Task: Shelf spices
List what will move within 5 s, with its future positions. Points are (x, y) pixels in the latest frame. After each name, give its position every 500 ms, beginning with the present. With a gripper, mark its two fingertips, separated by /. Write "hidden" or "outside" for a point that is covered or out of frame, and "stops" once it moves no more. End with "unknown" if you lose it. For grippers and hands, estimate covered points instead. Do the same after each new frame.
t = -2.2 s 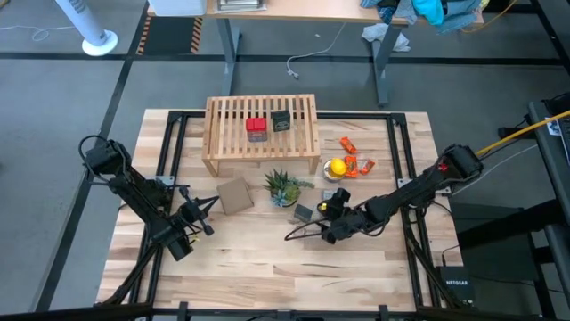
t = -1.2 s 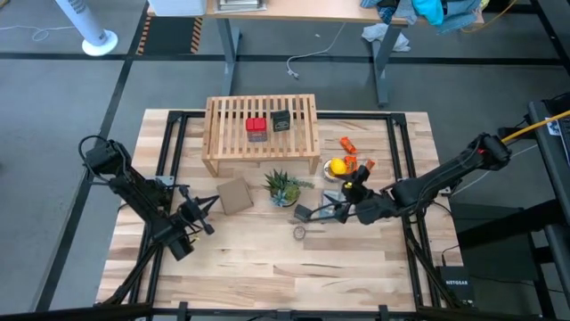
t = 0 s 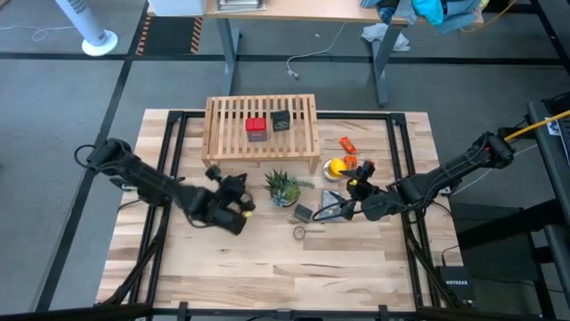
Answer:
robot's left gripper: (246, 173)/(246, 174) (262, 165)/(267, 176) (251, 139)/(258, 149) (215, 132)/(223, 144) (225, 134)/(231, 146) (230, 129)/(235, 140) (239, 124)/(243, 135) (246, 128)/(248, 139) (251, 128)/(253, 139) (252, 129)/(254, 140) (252, 123)/(255, 135)

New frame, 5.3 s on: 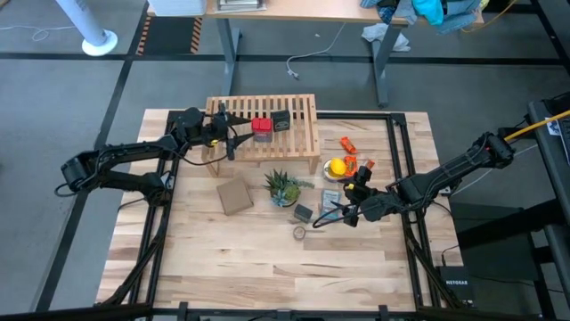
red-lidded spice container: (262, 129) (262, 129) (262, 129) (263, 128) (264, 128) (262, 131) (253, 162) (256, 193) (267, 212) (273, 219) (274, 220)
robot's left gripper: (251, 122)/(254, 134) (251, 119)/(255, 139) (260, 118)/(262, 137) (260, 119)/(264, 133) (263, 124)/(265, 134) (260, 124)/(262, 133) (250, 157)/(250, 167) (250, 187)/(252, 198) (267, 208)/(270, 218) (270, 216)/(273, 225) (270, 215)/(274, 226)

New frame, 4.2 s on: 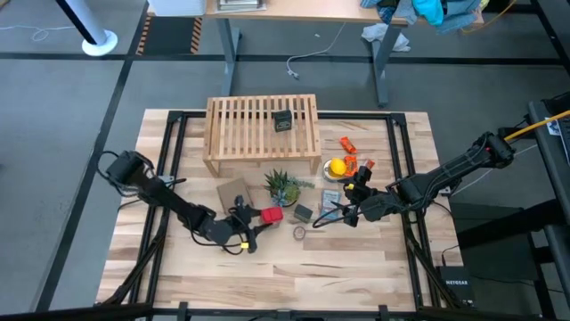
robot's left gripper: (269, 213)/(273, 222) (270, 216)/(274, 226) (271, 213)/(274, 224) (271, 212)/(275, 223) (271, 214)/(275, 224) (272, 214)/(276, 231) (272, 212)/(276, 230) (269, 186)/(276, 205) (267, 141)/(275, 159) (263, 122)/(269, 138) (269, 119)/(274, 136)

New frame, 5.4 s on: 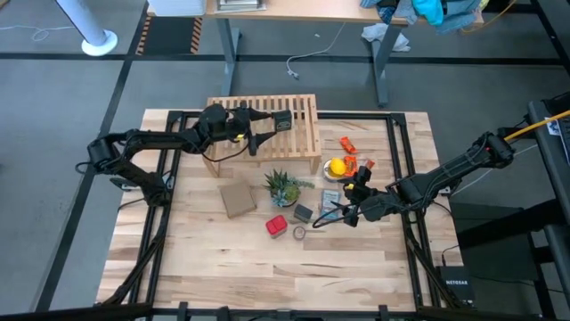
black spice tin: (282, 120) (282, 120) (282, 120) (282, 120) (282, 120) (282, 120) (280, 120) (271, 133) (260, 162) (249, 192) (252, 216)
robot's left gripper: (271, 116)/(276, 132) (270, 114)/(274, 130) (280, 111)/(283, 126) (283, 112)/(287, 125) (284, 114)/(289, 129) (285, 116)/(288, 127) (286, 118)/(287, 124) (273, 131)/(274, 137) (246, 157)/(247, 164) (246, 190)/(247, 197) (256, 216)/(257, 222)
robot's right gripper: (331, 202)/(338, 182) (331, 202)/(338, 182) (332, 202)/(338, 182) (332, 203)/(338, 183) (335, 216)/(338, 195) (340, 230)/(339, 209) (331, 229)/(331, 209) (328, 224)/(328, 202) (328, 205)/(332, 184) (343, 193)/(350, 173) (351, 194)/(355, 174)

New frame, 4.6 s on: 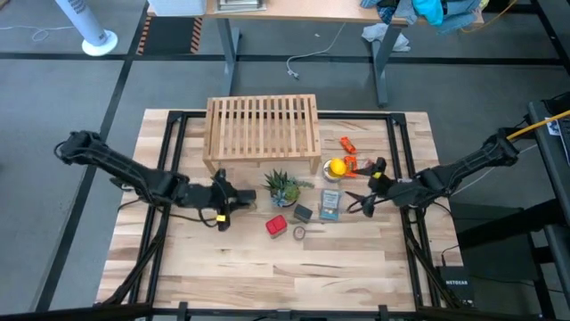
black spice tin: (247, 198) (253, 220) (252, 226) (251, 228) stops
robot's left gripper: (248, 195)/(249, 202) (258, 220)/(259, 226) (255, 224)/(257, 230) (254, 224)/(256, 230) (253, 223)/(257, 231) (253, 223)/(257, 232) (258, 221)/(261, 230) (257, 212)/(261, 222) (239, 187)/(245, 197) (235, 184)/(241, 194) (234, 185)/(240, 195)
robot's right gripper: (345, 192)/(352, 172) (351, 194)/(355, 174) (351, 195)/(355, 175) (351, 197)/(354, 177) (351, 197)/(354, 177) (351, 198)/(354, 178) (351, 198)/(354, 178) (351, 198)/(354, 178) (347, 200)/(350, 181) (325, 210)/(330, 192) (314, 217)/(320, 200)

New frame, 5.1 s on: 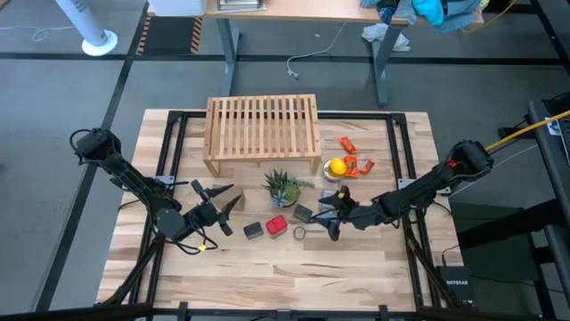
dark green spice tin: (303, 213) (303, 213) (303, 213) (303, 213) (303, 210) (297, 194) (282, 162) (256, 150) (241, 140) stops
robot's left gripper: (234, 185)/(240, 195) (234, 188)/(240, 197) (234, 189)/(240, 199) (234, 190)/(239, 199) (234, 190)/(239, 199) (234, 190)/(239, 199) (233, 192)/(239, 201) (233, 193)/(239, 203) (231, 201)/(236, 211) stops
robot's right gripper: (312, 218)/(318, 201) (305, 221)/(312, 204) (301, 220)/(309, 203) (301, 216)/(307, 205) (301, 213)/(304, 206) (302, 201)/(304, 194) (284, 167)/(285, 159) (258, 149)/(257, 141) (241, 143)/(240, 136) (239, 139)/(239, 129) (236, 135)/(236, 124)

